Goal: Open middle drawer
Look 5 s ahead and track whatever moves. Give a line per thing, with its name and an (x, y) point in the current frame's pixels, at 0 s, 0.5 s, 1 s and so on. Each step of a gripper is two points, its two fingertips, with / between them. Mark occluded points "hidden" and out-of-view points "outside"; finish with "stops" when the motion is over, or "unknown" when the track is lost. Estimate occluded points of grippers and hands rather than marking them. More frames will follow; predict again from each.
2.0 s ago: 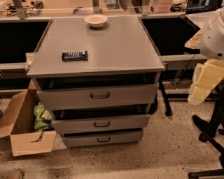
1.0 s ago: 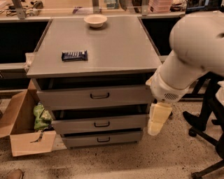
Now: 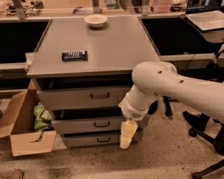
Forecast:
gray drawer with black handle: (100, 117) (100, 117) (100, 117) (100, 117) (100, 117) (100, 117) (100, 117) (100, 117) (100, 119) (100, 121) (100, 122)
robot gripper: (124, 146)/(119, 105) (126, 148)/(120, 109) (127, 150)/(121, 113) (127, 151)/(121, 117) (127, 147)/(122, 115) (130, 140)/(124, 111) (131, 136)/(125, 109) (129, 134)/(126, 114) (128, 127)/(127, 121) (128, 129)/(127, 124) (128, 131)/(127, 125)

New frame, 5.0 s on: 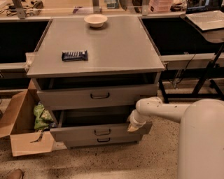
gray drawer with black handle: (100, 122) (100, 122) (100, 122) (100, 122) (100, 123) (101, 124) (101, 128) (100, 132) (101, 133) stops
robot gripper: (128, 131)/(127, 125) (128, 132)/(127, 123) (130, 138)/(127, 118) (132, 145)/(126, 115) (132, 148)/(125, 119) (131, 149)/(125, 125) (130, 145)/(127, 134) (130, 148)/(128, 141) (131, 150)/(129, 143) (131, 151)/(129, 143) (135, 158)/(129, 137)

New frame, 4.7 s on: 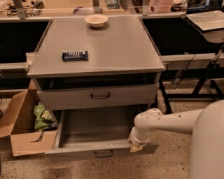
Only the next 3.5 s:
gray drawer with black handle: (101, 134) (101, 134) (101, 135) (101, 135) (102, 136) (102, 138) (102, 140) (102, 142)
robot gripper: (131, 151)/(129, 142) (136, 162)/(129, 135) (138, 167)/(129, 133) (139, 173)/(131, 139) (138, 172)/(133, 146) (137, 170)/(134, 152) (137, 170)/(135, 155) (137, 170)/(135, 156)

